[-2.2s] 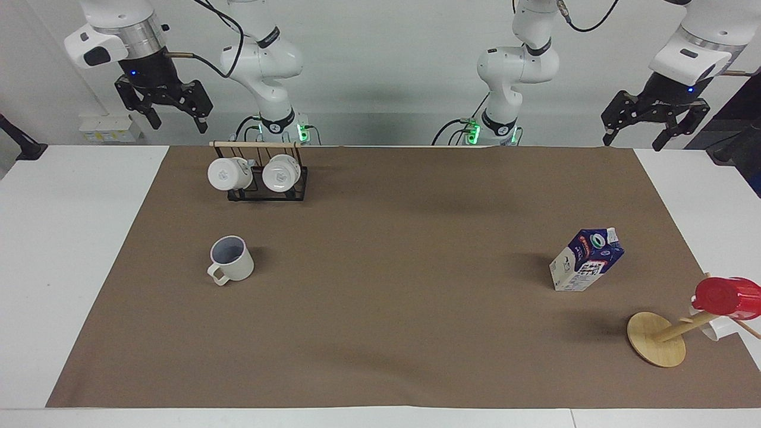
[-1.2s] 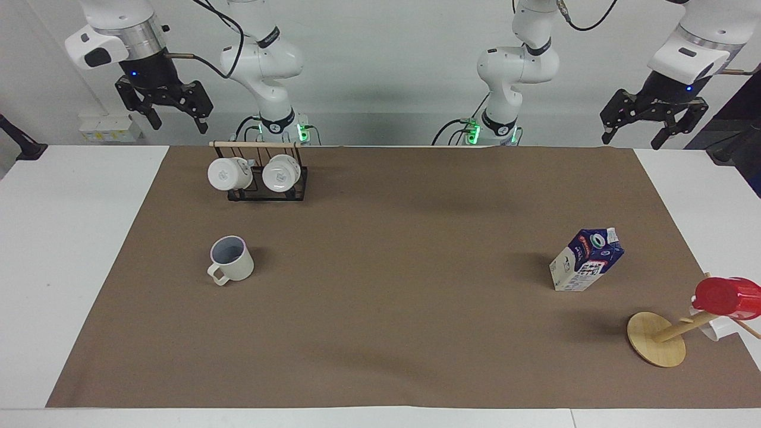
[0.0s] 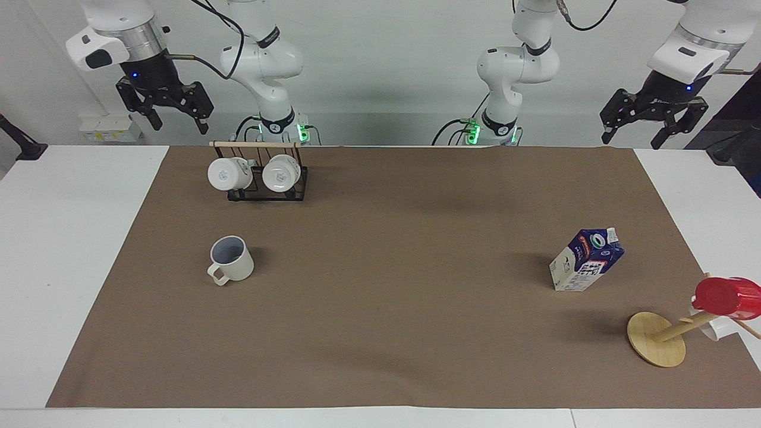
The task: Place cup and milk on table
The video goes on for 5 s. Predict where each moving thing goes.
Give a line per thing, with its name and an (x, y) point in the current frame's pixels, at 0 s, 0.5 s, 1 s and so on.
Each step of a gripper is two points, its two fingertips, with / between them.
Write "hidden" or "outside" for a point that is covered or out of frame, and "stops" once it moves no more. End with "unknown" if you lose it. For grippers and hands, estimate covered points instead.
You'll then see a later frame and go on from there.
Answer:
white mug with dark interior: (231, 259) (231, 259) (231, 259) (231, 259) (231, 259) (231, 259) (231, 259) (230, 259) (236, 252) (264, 238) (319, 234)
robot's right gripper: (159, 127)/(202, 131) (161, 130)/(204, 134) (179, 163)/(221, 166) (199, 209)/(239, 207) (215, 234)/(252, 230) (227, 251)/(262, 247) (232, 253)/(260, 250) (245, 254)/(247, 254) (255, 246)/(256, 246) (281, 233)/(282, 233) (336, 232)/(338, 232)

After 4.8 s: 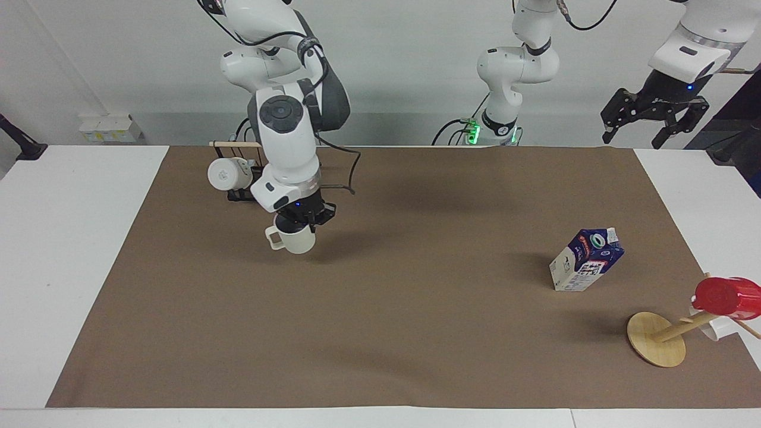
white mug with dark interior: (294, 234) (345, 237) (369, 243) (376, 246) stops
robot's left gripper: (609, 141)/(655, 145) (609, 141)/(655, 145) (609, 141)/(655, 145) (608, 141)/(655, 146) (608, 141)/(654, 146) (609, 142)/(655, 147) (605, 167)/(651, 172) (592, 216)/(634, 220) (585, 237)/(625, 240) (577, 245)/(615, 248) (585, 248)/(605, 250)
robot's right gripper: (312, 230)/(314, 231) (367, 234)/(369, 234) (385, 240)/(387, 240) (392, 245)/(394, 245) (391, 245)/(392, 245) (384, 245)/(398, 245) (358, 223)/(393, 222) (302, 205)/(341, 207) (238, 188)/(279, 191) (180, 175)/(222, 177) (148, 164)/(189, 166)

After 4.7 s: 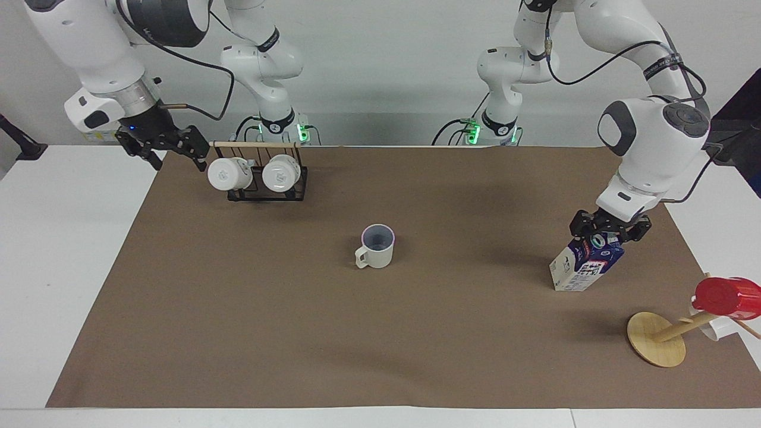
blue and white milk carton: (586, 259) (584, 261) (525, 252) (461, 242) (428, 242) stops
robot's left gripper: (578, 246)/(614, 248) (587, 247)/(603, 249) (537, 243)/(554, 244) (454, 225)/(470, 225) (422, 228)/(437, 227) (413, 229)/(441, 226) (409, 228)/(446, 225) (456, 196)/(497, 195) (542, 187)/(585, 187) (612, 159)/(657, 159) (617, 148)/(663, 149)
robot's right gripper: (161, 167)/(202, 169) (144, 158)/(186, 160) (139, 131)/(183, 133) (142, 122)/(187, 124) (151, 121)/(194, 124) (155, 125)/(197, 128) stops

